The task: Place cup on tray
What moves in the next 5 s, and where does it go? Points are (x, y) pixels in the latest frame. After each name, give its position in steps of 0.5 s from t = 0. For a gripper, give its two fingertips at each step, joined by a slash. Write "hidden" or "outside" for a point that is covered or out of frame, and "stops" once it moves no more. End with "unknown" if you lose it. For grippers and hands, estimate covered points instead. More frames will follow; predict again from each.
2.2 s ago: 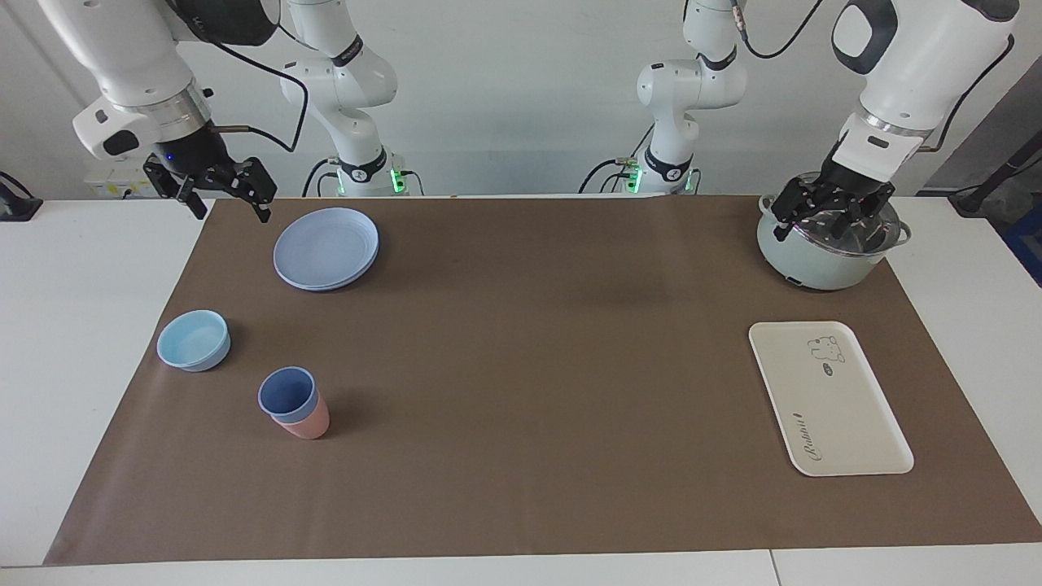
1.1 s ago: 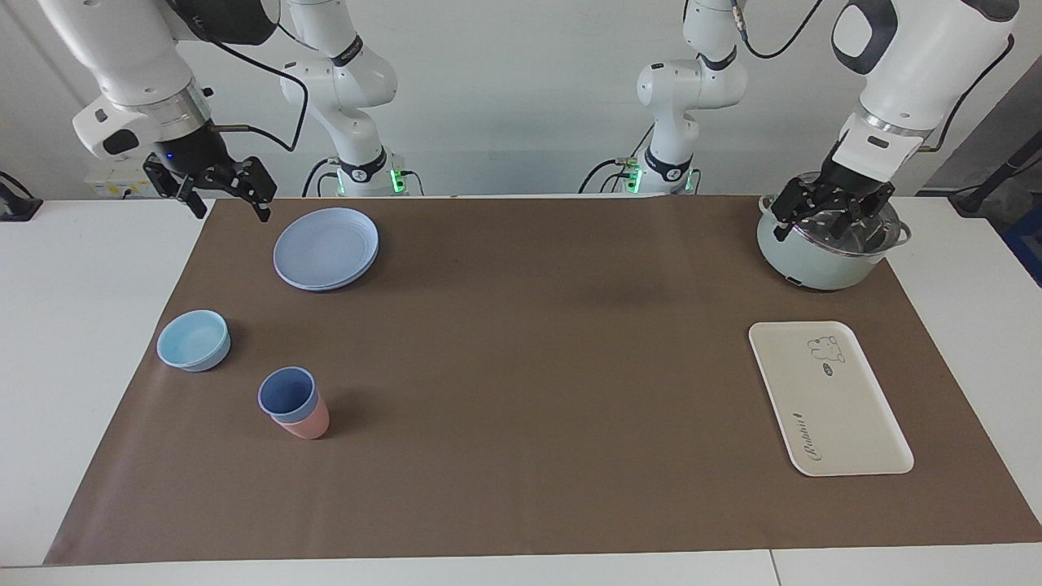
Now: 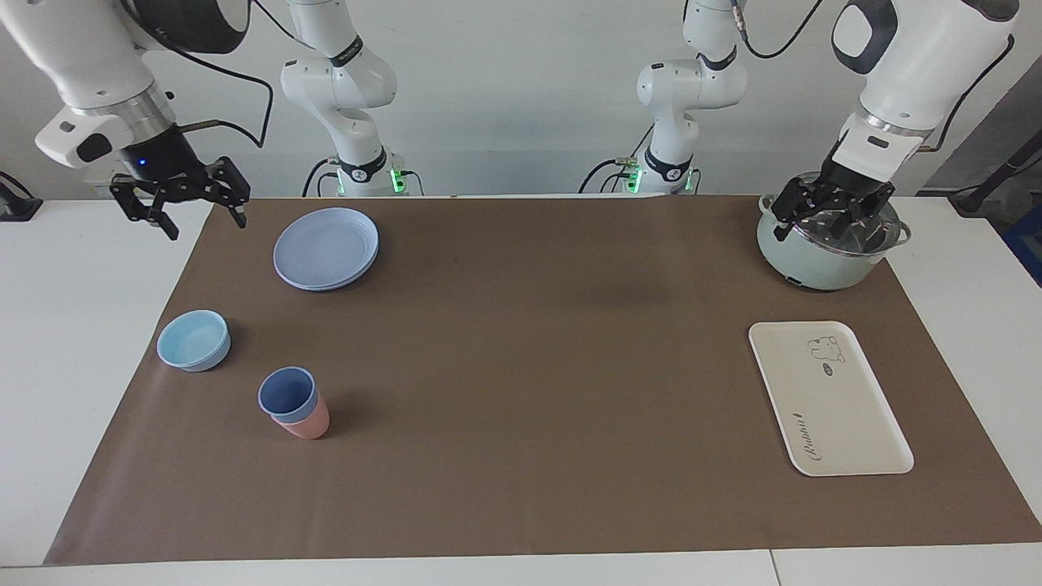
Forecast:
robot's right gripper: (177, 235)/(241, 224) (178, 275)/(237, 251) (185, 324)/(236, 287) (189, 368)/(237, 328) (200, 391)/(246, 350) (220, 406)/(262, 366) (243, 410)/(283, 371) (257, 414)/(297, 374) (268, 419)/(309, 381) (281, 425)/(323, 388) (286, 429)/(323, 397)

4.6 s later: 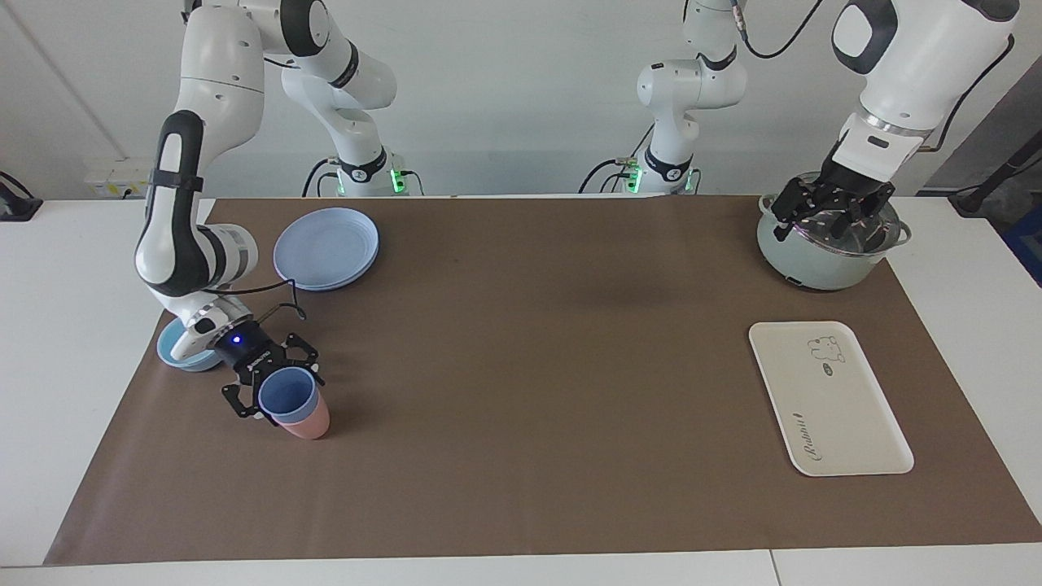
blue cup: (291, 397) (293, 399) (292, 391) (302, 351) (396, 314) (461, 288) (466, 285) (463, 286) (483, 294) (630, 340) (816, 362)
pink cup: (300, 409) (301, 412) (298, 400) (302, 351) (389, 315) (447, 289) (450, 285) (447, 286) (446, 286) (435, 291) (369, 315)
robot's left gripper: (782, 236)/(834, 234) (782, 236)/(834, 234) (777, 236)/(829, 234) (711, 235)/(754, 239) (583, 301)/(612, 290) (497, 306)/(525, 297) (490, 307)/(517, 298) (478, 288)/(484, 287) (494, 288)/(497, 287) (648, 341)/(651, 339) (889, 358)/(892, 357)
robot's right gripper: (281, 425)/(323, 388) (286, 429)/(323, 398) (286, 424)/(327, 391) (286, 379)/(332, 348) (379, 330)/(418, 300) (437, 308)/(467, 277) (435, 305)/(464, 275) (431, 306)/(461, 276) (432, 306)/(462, 276) (428, 308)/(458, 278) (351, 341)/(386, 306)

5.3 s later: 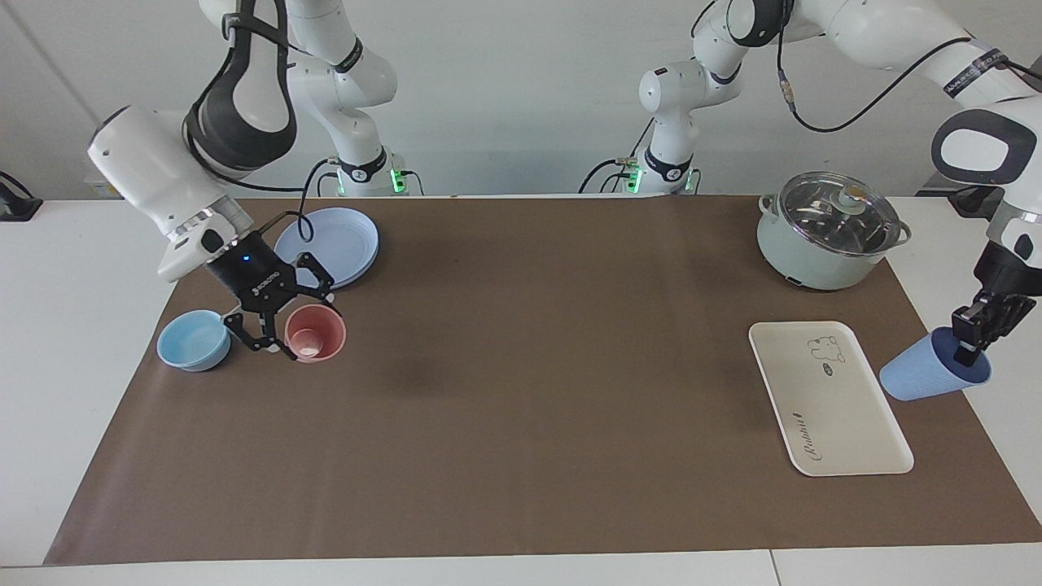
blue cup: (935, 366) (900, 383) (872, 394) stops
pink cup: (314, 334) (296, 383) (287, 395) (294, 396) stops
robot's left gripper: (966, 361)/(969, 360) (928, 380)/(931, 379) (889, 392)/(905, 386) (856, 377)/(901, 370) (789, 309)/(842, 305) (785, 213)/(839, 210) (788, 232)/(840, 228) stops
robot's right gripper: (296, 359)/(336, 323) (282, 408)/(325, 373) (273, 415)/(314, 383) (275, 414)/(314, 385) (285, 413)/(324, 384) (279, 413)/(324, 379) (262, 396)/(315, 363) (282, 379)/(336, 345) (259, 346)/(318, 314) (210, 309)/(276, 283) (202, 260)/(266, 256)

